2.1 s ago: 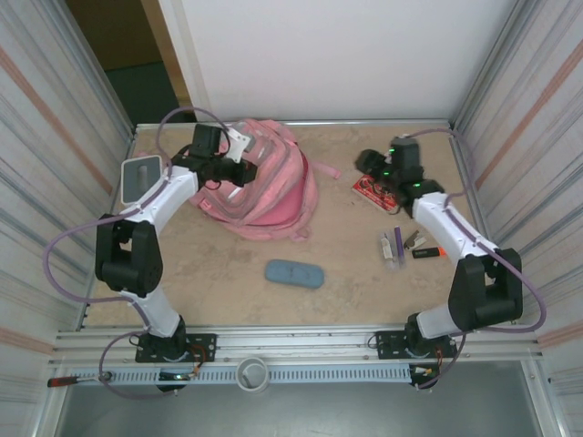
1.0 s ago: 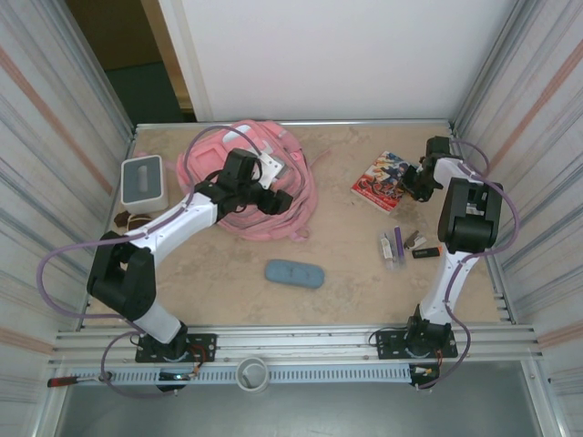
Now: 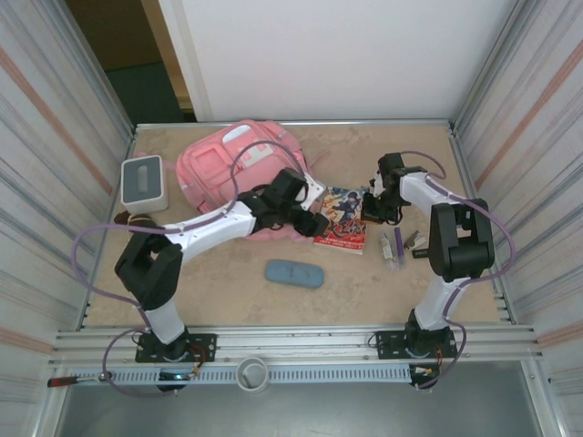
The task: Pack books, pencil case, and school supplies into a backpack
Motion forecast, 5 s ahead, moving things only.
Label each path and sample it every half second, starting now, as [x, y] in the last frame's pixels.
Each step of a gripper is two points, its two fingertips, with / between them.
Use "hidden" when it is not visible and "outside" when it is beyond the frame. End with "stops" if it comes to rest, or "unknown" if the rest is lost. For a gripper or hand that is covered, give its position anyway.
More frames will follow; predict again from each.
red illustrated book: [343, 219] [342, 223] [341, 226] [340, 228] [340, 223] [337, 203] [323, 188] [310, 172] [308, 163] [306, 155] [312, 149]
robot's left gripper: [311, 210]/[327, 223] [313, 227]/[332, 236] [316, 227]/[334, 235] [318, 232]/[334, 238] [318, 231]/[335, 239] [293, 192]/[310, 195] [289, 181]/[299, 179] [292, 180]/[293, 179] [289, 175]/[290, 175] [288, 161]/[287, 162] [285, 161]/[285, 161]
robot's right gripper: [364, 219]/[365, 220] [359, 228]/[367, 231] [354, 230]/[366, 234] [355, 229]/[362, 232] [360, 221]/[361, 221] [359, 190]/[360, 191] [334, 176]/[335, 177] [333, 178]/[334, 178] [320, 172]/[330, 180] [310, 163]/[315, 166] [312, 158]/[313, 158]

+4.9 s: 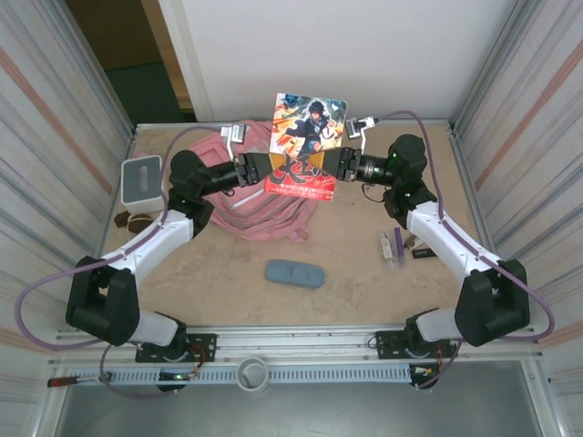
red illustrated book: [305, 147] [338, 155] [356, 164] [355, 171] [355, 171] [331, 178] [307, 179] [284, 178] [270, 178] hidden hidden
robot's left gripper: [284, 159]/[284, 159] [265, 171]/[288, 176] [260, 183]/[282, 197] [266, 188]/[281, 199] [271, 187]/[272, 188] [253, 158]/[254, 158] [247, 149]/[248, 150] [249, 148]/[250, 148] [251, 149]/[251, 149] [251, 148]/[252, 148] [255, 154]/[260, 154]
robot's right gripper: [311, 156]/[311, 157] [351, 159]/[352, 161] [357, 169]/[358, 172] [357, 171]/[358, 174] [357, 172]/[358, 175] [332, 181]/[334, 183] [289, 184]/[291, 187] [258, 165]/[264, 173] [271, 174]/[280, 183] [253, 172]/[259, 177] [292, 173]/[303, 181]

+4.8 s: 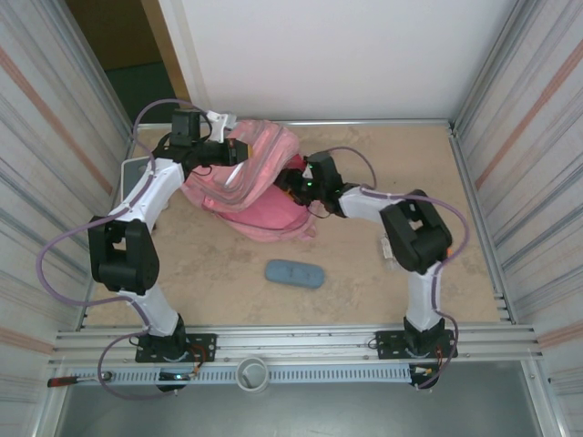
pink backpack: [251, 180] [252, 180] [252, 179] [267, 178] [285, 177] [288, 176] [291, 176] [292, 174] stops
robot's left gripper: [252, 149]/[253, 149] [246, 164]/[263, 165] [194, 197]/[213, 187] [259, 215]/[275, 211] [243, 221]/[261, 216] [249, 229]/[266, 222] [263, 223]/[270, 220] [271, 214]/[272, 213] [273, 208]/[273, 208] stops
robot's right gripper: [273, 180]/[282, 188] [309, 189]/[327, 196] [302, 209]/[319, 213] [348, 183]/[363, 188] [326, 201]/[343, 204] [314, 213]/[329, 214] [315, 212]/[331, 213] [302, 224]/[318, 225] [296, 224]/[311, 223] [297, 225]/[310, 223] [301, 221]/[302, 220]

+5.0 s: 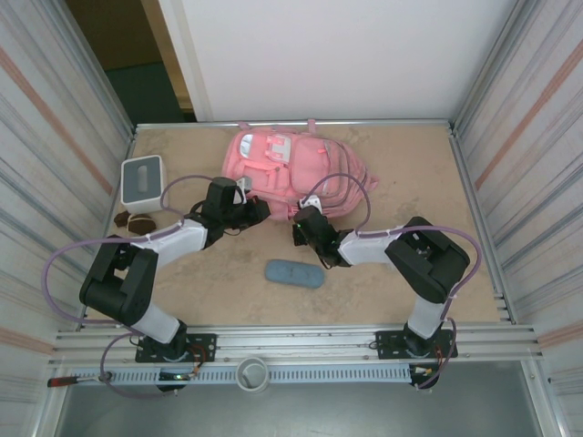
pink backpack: [294, 172] [291, 173] [282, 174] [279, 175] [278, 176] [278, 176] [279, 177] [277, 178] [273, 179] stops
robot's left gripper: [272, 209]/[273, 208] [262, 208]/[263, 208] [245, 207]/[246, 206] [229, 206]/[243, 201] [258, 200]/[281, 213] [287, 209]/[302, 226] [296, 211]/[296, 211] [286, 210]/[286, 211] [277, 210]/[277, 210] [275, 210]/[284, 222] [293, 207]/[302, 221]
robot's right gripper: [301, 221]/[302, 220] [312, 224]/[313, 224] [327, 224]/[328, 223] [317, 222]/[318, 222] [316, 218]/[317, 218] [317, 218]/[317, 218] [320, 218]/[321, 218] [325, 217]/[326, 217] [329, 215]/[330, 215] [324, 217]/[325, 217] [319, 221]/[320, 221]

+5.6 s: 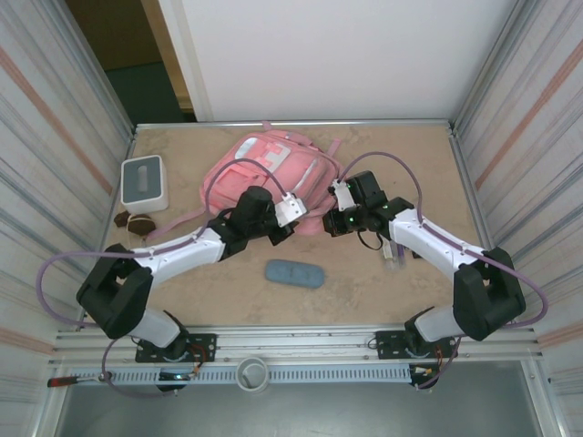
pink backpack: [270, 181] [266, 182] [263, 182] [262, 183] [259, 183] [255, 181] [255, 182] [255, 185] [252, 191] [253, 194] [253, 197]
robot's left gripper: [298, 214]/[298, 215] [285, 215]/[285, 216] [273, 212]/[281, 222] [289, 213]/[298, 230] [285, 219]/[286, 220] [257, 205]/[270, 218] [284, 205]/[295, 220] [280, 216]/[281, 217] [260, 214]/[266, 220] [278, 206]/[291, 223] [284, 215]/[284, 216]
robot's right gripper: [325, 222]/[326, 221] [330, 219]/[330, 219] [324, 220]/[324, 219] [312, 221]/[313, 221] [319, 217]/[320, 217] [310, 214]/[310, 214] [304, 212]/[305, 212] [313, 211]/[313, 211] [306, 211]/[307, 211] stops

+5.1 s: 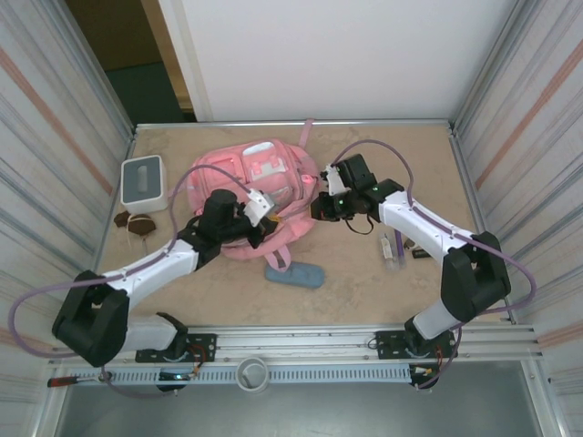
pink backpack: [253, 198] [260, 202] [267, 203] [266, 202] [266, 201] [281, 194] [297, 190] [303, 188] [299, 184] [293, 179] [288, 175]
robot's left gripper: [280, 217]/[280, 217] [272, 218]/[273, 218] [273, 211]/[274, 212] [270, 212]/[271, 213] [273, 215]/[273, 216] [272, 217]/[273, 218] [275, 212]/[276, 212] [274, 209]/[275, 209] [228, 191]/[240, 190] [225, 189]/[243, 186] [280, 202]/[308, 209]
robot's right gripper: [312, 211]/[312, 211] [327, 202]/[327, 202] [336, 197]/[336, 197] [333, 192]/[339, 194] [325, 173]/[338, 186] [330, 183]/[330, 184] [351, 192]/[351, 192] [353, 195]/[354, 196] [314, 215]/[321, 219] [324, 203]/[339, 207] [335, 204]/[345, 209]

